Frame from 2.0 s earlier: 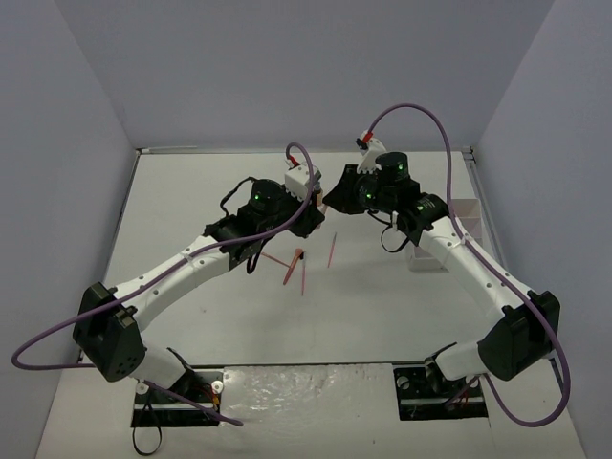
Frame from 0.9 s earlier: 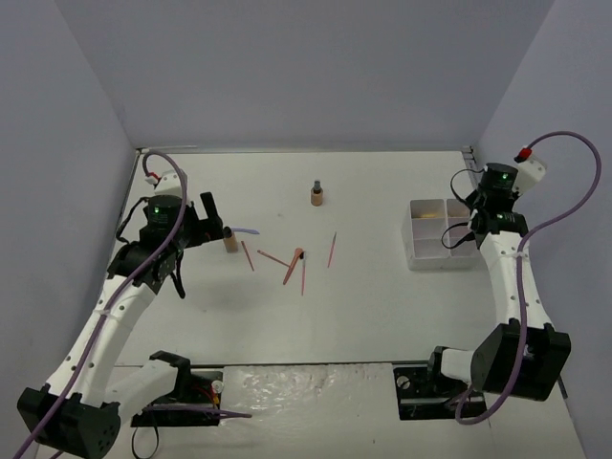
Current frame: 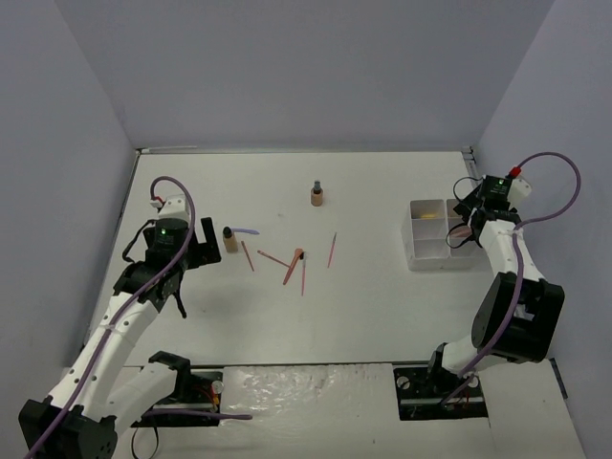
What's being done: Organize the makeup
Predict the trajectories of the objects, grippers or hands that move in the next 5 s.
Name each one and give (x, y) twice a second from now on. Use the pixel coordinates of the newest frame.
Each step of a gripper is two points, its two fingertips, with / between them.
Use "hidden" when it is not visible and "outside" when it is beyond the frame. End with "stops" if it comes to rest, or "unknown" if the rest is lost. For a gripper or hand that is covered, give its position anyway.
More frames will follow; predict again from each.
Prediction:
purple eyebrow razor: (245, 230) (245, 230) (245, 230) (245, 230) (245, 230) (243, 224) (236, 211) (269, 189) (328, 201) (341, 205) (343, 207)
robot's left gripper: (177, 252)/(214, 245) (191, 231)/(225, 220) (221, 190)/(249, 199) (240, 218)/(252, 228) (242, 228)/(251, 236) (244, 226)/(246, 227) (244, 206)/(245, 207) (277, 166)/(278, 167) (337, 199)/(338, 200) (345, 200)/(346, 201) (348, 200)/(349, 201)
robot's right gripper: (464, 211)/(479, 225) (424, 187)/(453, 203) (390, 205)/(421, 211) (376, 217)/(406, 220) (374, 222)/(403, 225) (373, 223)/(403, 227) (373, 223)/(402, 226) (358, 198)/(386, 197) (345, 176)/(369, 172) (342, 182)/(358, 180) (345, 189)/(347, 189)

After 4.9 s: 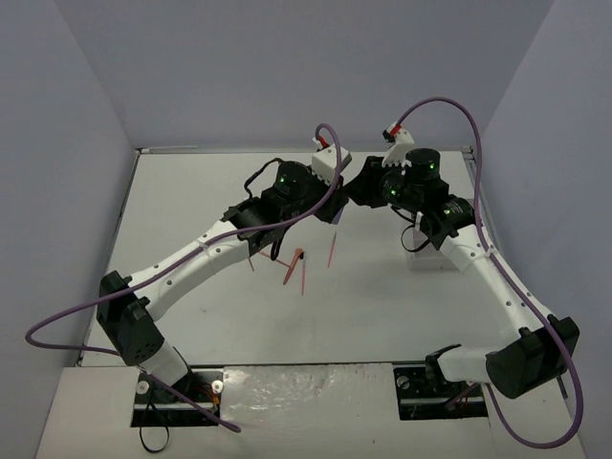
purple eyebrow razor: (342, 207) (350, 209) (424, 206) hidden (464, 231) hidden (464, 231) (464, 231) (464, 231) (464, 231) hidden
thin pink brush with gray tip: (332, 250) (332, 250) (332, 250) (332, 250) (332, 250) (332, 250) (332, 250) (332, 250) (335, 247) (381, 209) hidden
robot's left gripper: (347, 199)/(348, 200) (343, 199)/(353, 206) (257, 201)/(293, 209) (163, 230)/(204, 225) (151, 248)/(191, 242) (153, 247)/(193, 242) (151, 248)/(192, 242) (153, 248)/(193, 243) stops
robot's right gripper: (343, 189)/(351, 188) (351, 192)/(353, 192) (431, 189)/(434, 190) (485, 203)/(488, 205) (472, 212)/(477, 215) (435, 192)/(457, 202) (327, 236)/(350, 235) (325, 240)/(338, 241) (332, 241)/(335, 241) (383, 196)/(386, 197) (445, 205)/(448, 207)

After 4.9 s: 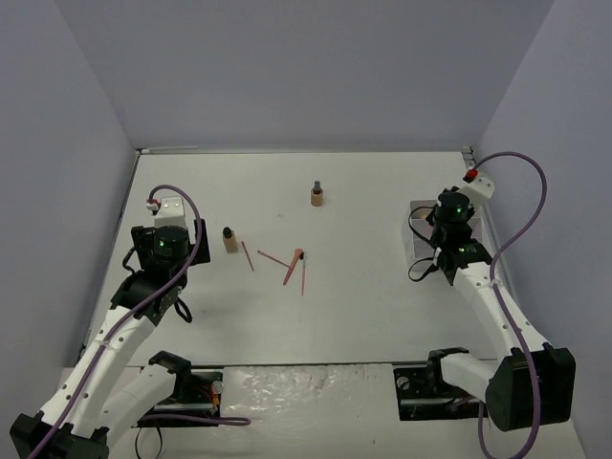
pink brow comb brush with black bristles: (303, 273) (303, 273) (303, 273) (303, 273) (303, 273) (303, 273) (303, 273) (303, 273) (324, 265) (374, 224) hidden
robot's right gripper: (442, 205)/(445, 206) (437, 206)/(440, 207) (441, 212)/(444, 214) (442, 214)/(444, 216) (438, 212)/(447, 219) (397, 193)/(416, 201) (310, 249)/(330, 247) (296, 267)/(307, 265) (313, 265)/(315, 265) (372, 210)/(375, 211) (447, 203)/(449, 205)

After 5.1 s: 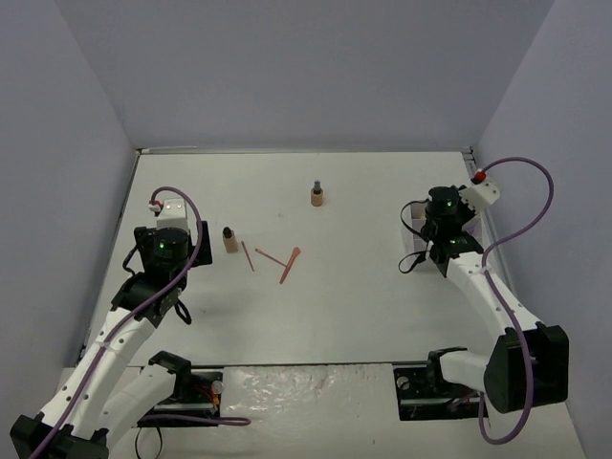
thick coral powder brush: (290, 265) (290, 265) (290, 265) (290, 265) (290, 265) (290, 265) (300, 261) (348, 236) hidden hidden hidden
robot's right gripper: (453, 202)/(455, 204) (449, 207)/(451, 209) (443, 215)/(447, 219) (420, 205)/(435, 217) (309, 228)/(328, 229) (286, 257)/(300, 258) (296, 258)/(300, 259) (336, 236)/(340, 237) (432, 204)/(435, 207) (451, 207)/(453, 211) (447, 213)/(450, 216)

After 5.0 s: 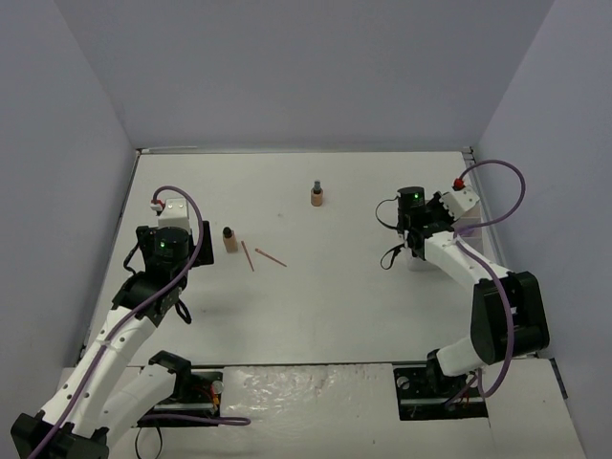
slim coral eyeshadow brush: (271, 257) (271, 257) (270, 259) (268, 262) (267, 265) (278, 268) (322, 240) (370, 212) hidden hidden hidden
robot's left gripper: (162, 246)/(201, 242) (162, 246)/(201, 242) (162, 246)/(201, 242) (160, 254)/(200, 251) (162, 255)/(202, 253) (163, 256)/(203, 254) (165, 256)/(204, 254) stops
robot's right gripper: (448, 213)/(450, 216) (433, 209)/(444, 221) (329, 207)/(353, 203) (261, 252)/(274, 239) (261, 264)/(269, 255) (267, 261)/(269, 259) (303, 256)/(305, 255) (401, 186)/(404, 186) (456, 198)/(458, 200) (449, 209)/(451, 211) (438, 207)/(450, 219)

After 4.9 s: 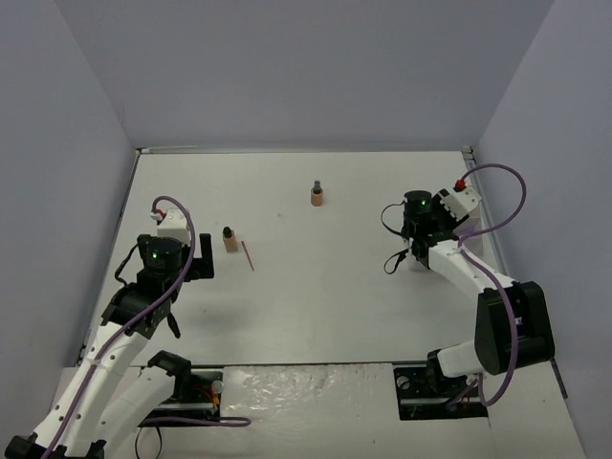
short thin coral brush: (248, 255) (248, 255) hidden hidden hidden hidden hidden (307, 232) (321, 235) stops
robot's left gripper: (167, 256)/(206, 255) (192, 254)/(228, 247) (232, 263)/(253, 258) (247, 264)/(256, 262) (251, 262)/(258, 260) (255, 259)/(257, 258) (272, 262)/(273, 262) (309, 237)/(310, 237) (321, 239)/(322, 239) stops
robot's right gripper: (441, 209)/(450, 219) (422, 183)/(456, 205) (410, 202)/(446, 217) (400, 218)/(436, 228) (397, 221)/(434, 230) (397, 222)/(433, 231) (382, 223)/(417, 226) (337, 218)/(360, 215) (324, 217)/(339, 217) (325, 220)/(333, 220) (327, 223)/(329, 223)

